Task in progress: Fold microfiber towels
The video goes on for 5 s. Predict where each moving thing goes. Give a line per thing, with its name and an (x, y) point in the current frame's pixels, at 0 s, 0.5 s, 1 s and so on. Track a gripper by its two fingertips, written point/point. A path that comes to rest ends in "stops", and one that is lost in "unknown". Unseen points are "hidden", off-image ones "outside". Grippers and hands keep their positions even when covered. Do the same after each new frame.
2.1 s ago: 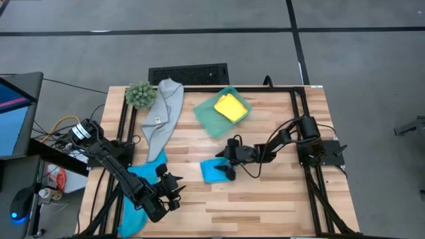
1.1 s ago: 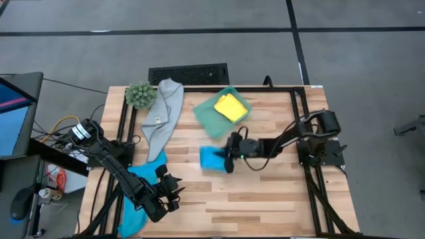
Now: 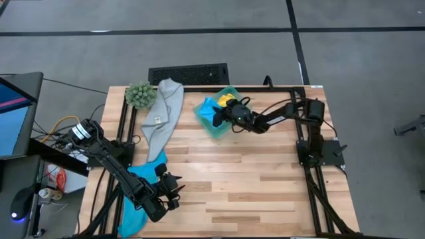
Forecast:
blue microfiber towel: (210, 111) (212, 117) (214, 119) (214, 121) (217, 124) stops
blue microfiber towel: (140, 194) (140, 194) (140, 194) (140, 194) (140, 194) (140, 194) (140, 194) (163, 198) (164, 199) stops
robot's left gripper: (182, 178)/(185, 185) (182, 177)/(185, 184) (183, 177)/(185, 184) (181, 176)/(183, 183) (155, 178)/(158, 185) (148, 210)/(152, 216) (148, 203)/(152, 209) (192, 200)/(193, 208) (166, 188)/(169, 195) (154, 194)/(158, 198) (165, 197)/(166, 197)
robot's right gripper: (214, 107)/(215, 107) (216, 114)/(219, 112) (220, 110)/(227, 104) (223, 120)/(227, 117) (226, 115)/(230, 109) (223, 133)/(228, 124) (222, 143)/(226, 134) (222, 155)/(225, 146) (209, 178)/(210, 168) (199, 191)/(199, 181) (200, 191)/(199, 181)

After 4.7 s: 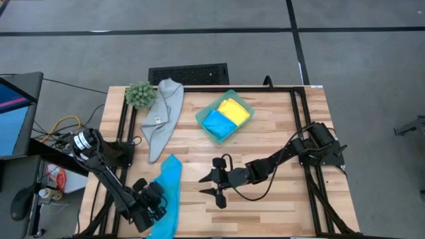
blue microfiber towel: (164, 200) (166, 202) (163, 206) (163, 204) (162, 202) (161, 201) (163, 200) (176, 196) (196, 191) (216, 186) (220, 185)
robot's left gripper: (160, 196)/(161, 197) (163, 198)/(163, 198) (156, 204)/(156, 204) (149, 201)/(149, 201) (149, 201)/(149, 201) (149, 201)/(149, 201) (149, 201)/(149, 201) (159, 192)/(159, 193) (166, 166)/(170, 174) (183, 187)/(183, 196) (185, 190)/(183, 198)
robot's right gripper: (200, 191)/(199, 181) (199, 188)/(199, 178) (190, 184)/(189, 173) (178, 202)/(175, 192) (170, 201)/(168, 191) (170, 201)/(168, 193) (170, 198)/(170, 197) (198, 186)/(198, 186) (233, 184)/(233, 184) (244, 186)/(244, 186) (244, 187)/(244, 187)

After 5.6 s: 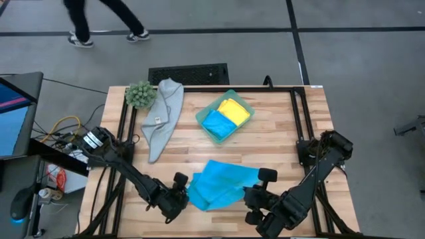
blue microfiber towel: (220, 185) (221, 184) (219, 178) (216, 169) (221, 154) (225, 176) (222, 160) (222, 149) (218, 172) stops
robot's left gripper: (188, 193)/(186, 198) (186, 193)/(186, 193) (182, 178)/(182, 178) (180, 155)/(180, 155) (181, 146)/(181, 146) (168, 162)/(168, 162) (173, 147)/(173, 147) (171, 141)/(171, 141) (169, 176)/(169, 176) (177, 166)/(177, 166) (180, 160)/(180, 160)
robot's right gripper: (244, 188)/(244, 187) (244, 188)/(244, 188) (251, 175)/(252, 175) (249, 155)/(249, 155) (260, 157)/(260, 157) (275, 169)/(275, 169) (266, 147)/(266, 147) (263, 145)/(263, 145) (261, 180)/(261, 180) (257, 178)/(257, 178) (261, 174)/(261, 174)

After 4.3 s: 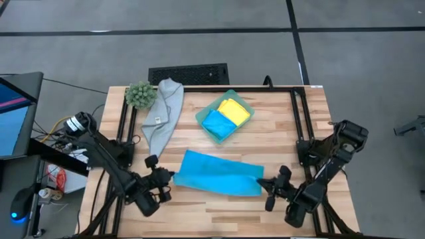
robot's left gripper: (174, 172)/(174, 172) (180, 161)/(180, 161) (183, 159)/(183, 159) (186, 160)/(186, 161) (191, 159)/(194, 167) (194, 170)/(194, 171) (198, 170)/(199, 170) (195, 177)/(195, 177) (192, 179)/(192, 179) (195, 182)/(195, 182) (195, 181)/(195, 181)
robot's right gripper: (257, 179)/(257, 179) (261, 175)/(261, 174) (260, 172)/(260, 172) (261, 172)/(261, 172) (261, 173)/(262, 172) (265, 173)/(268, 171) (253, 181)/(256, 177) (250, 190)/(252, 187) (260, 185)/(262, 183) (266, 178)/(273, 174) (260, 173)/(269, 170)

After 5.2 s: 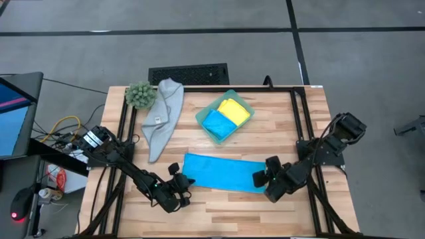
blue microfiber towel: (225, 173) (225, 173) (226, 173) (216, 172) (207, 170) (201, 169) (198, 169) stops
robot's left gripper: (195, 181)/(195, 181) (196, 181)/(196, 181) (196, 182)/(196, 182) (188, 182)/(188, 182) (180, 175)/(180, 175) (181, 176)/(181, 176) (181, 176)/(181, 176) (182, 176)/(182, 176) (182, 177)/(182, 177) (182, 179)/(182, 179) (181, 182)/(181, 182)
robot's right gripper: (258, 173)/(267, 171) (261, 173)/(263, 172) (257, 172)/(257, 172) (231, 164)/(231, 164) (210, 159)/(210, 159) (194, 159)/(194, 159) (185, 162)/(186, 162) (184, 163)/(185, 162) (181, 163)/(185, 158) (181, 168)/(187, 160) (184, 175)/(188, 165)

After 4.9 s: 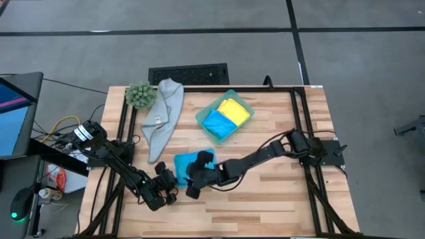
robot's left gripper: (181, 180)/(181, 180) (178, 185)/(178, 185) (184, 178)/(184, 178) (184, 188)/(184, 188) (188, 193)/(188, 193) (186, 182)/(186, 182) (187, 186)/(187, 186) (189, 185)/(189, 185) (190, 186)/(190, 186) (192, 185)/(192, 185) (193, 185)/(193, 185)
robot's right gripper: (184, 178)/(188, 167) (185, 176)/(188, 168) (188, 181)/(190, 173) (198, 180)/(201, 172) (209, 170)/(216, 162) (211, 162)/(218, 154) (211, 165)/(217, 159) (215, 164)/(215, 163) (207, 166)/(207, 166) (204, 167)/(204, 166) (194, 174)/(195, 173)

